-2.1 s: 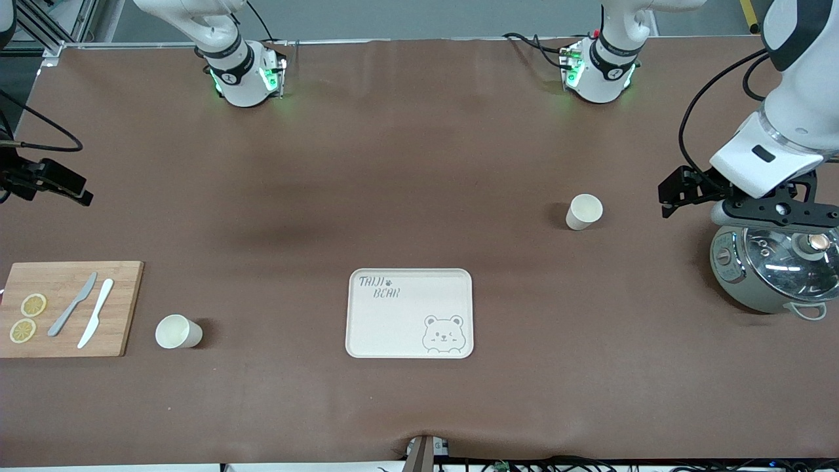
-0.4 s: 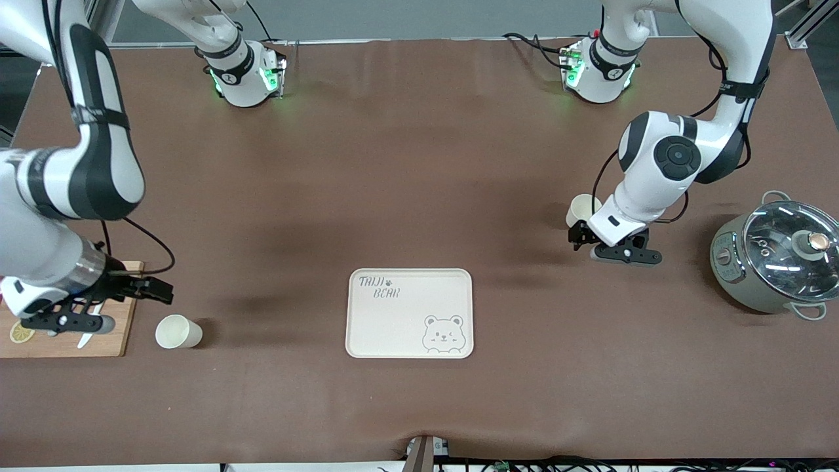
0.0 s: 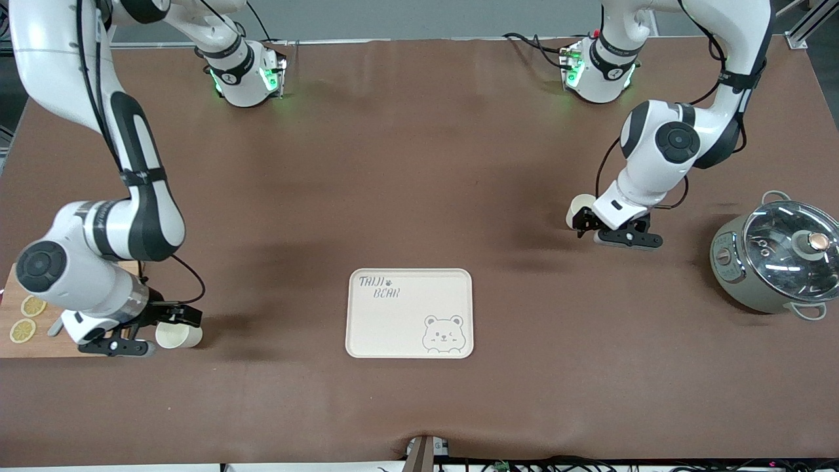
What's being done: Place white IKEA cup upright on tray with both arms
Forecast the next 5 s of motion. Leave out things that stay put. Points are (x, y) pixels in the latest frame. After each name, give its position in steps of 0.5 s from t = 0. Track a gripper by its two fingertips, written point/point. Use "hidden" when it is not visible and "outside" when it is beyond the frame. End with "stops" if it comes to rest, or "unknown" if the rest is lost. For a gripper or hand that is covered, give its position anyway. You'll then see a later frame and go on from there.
white cup: (178, 332) (178, 332) (178, 332) (181, 335) (197, 339) (244, 333) (292, 322) (330, 316) (362, 313) (368, 312) (370, 313)
white cup: (583, 211) (583, 211) (583, 211) (583, 211) (583, 211) (583, 211) (583, 211) (580, 219) (570, 231) (527, 255) (483, 287)
robot's left gripper: (582, 232)/(619, 237) (579, 222)/(614, 226) (582, 210)/(619, 216) (585, 203)/(621, 209) (599, 204)/(635, 210) (597, 205)/(632, 212) (584, 210)/(617, 217) (591, 215)/(602, 217) (587, 231)/(588, 231) (533, 258)/(534, 258) (497, 287)/(498, 287)
robot's right gripper: (157, 321)/(196, 323) (171, 332)/(208, 331) (183, 334)/(203, 332) (191, 334)/(192, 334) (201, 341)/(202, 340) (251, 335)/(252, 335) (303, 321)/(304, 322) (348, 323)/(349, 323) (374, 316)/(375, 316) (377, 314)/(378, 314) (367, 311)/(390, 314)

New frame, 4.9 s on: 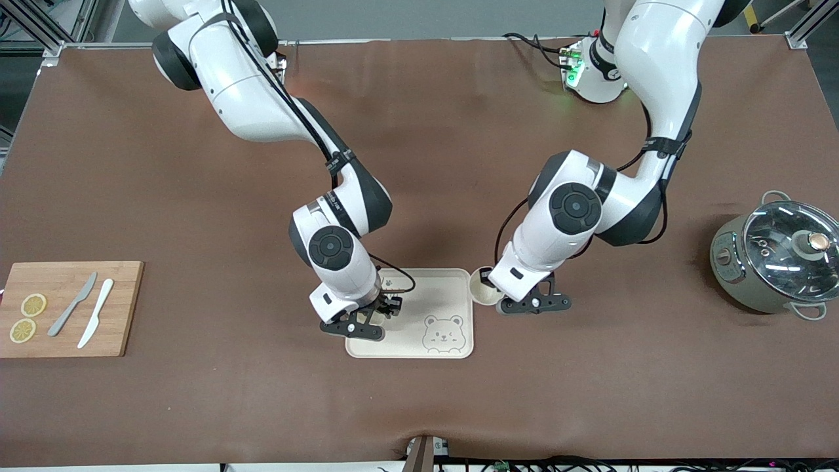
white cup: (486, 286) (451, 295) (436, 298) stops
robot's left gripper: (500, 286)/(501, 286) (461, 300)/(462, 300) (443, 302)/(444, 302) (445, 301)/(447, 301) (450, 297)/(451, 297) (443, 295)/(461, 294) (446, 293)/(483, 289) (514, 295)/(559, 294) (589, 309)/(635, 311) (641, 301)/(685, 306) (662, 273)/(710, 276)
robot's right gripper: (368, 312)/(388, 314) (356, 314)/(388, 319) (278, 331)/(317, 343) (215, 325)/(256, 338) (151, 318)/(196, 326) (94, 293)/(140, 298) (59, 244)/(106, 248) (32, 214)/(80, 217) (24, 192)/(76, 194) stops

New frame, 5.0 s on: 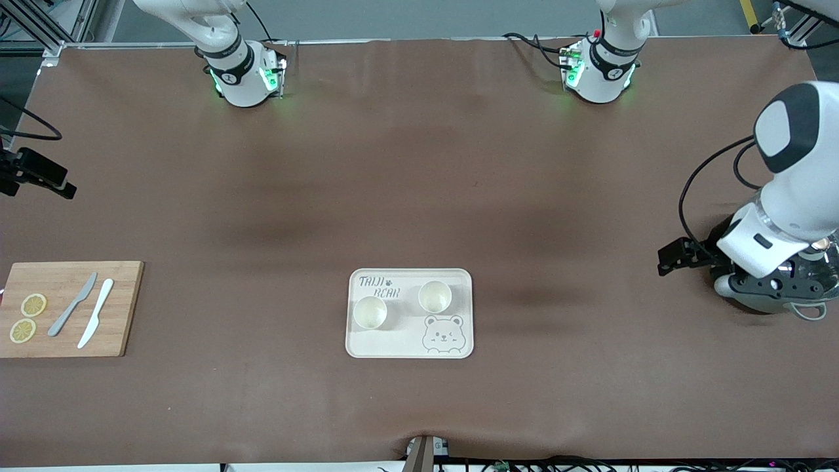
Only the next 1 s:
robot's left gripper: (662, 271)/(710, 275) (673, 239)/(725, 243) (651, 229)/(704, 234)

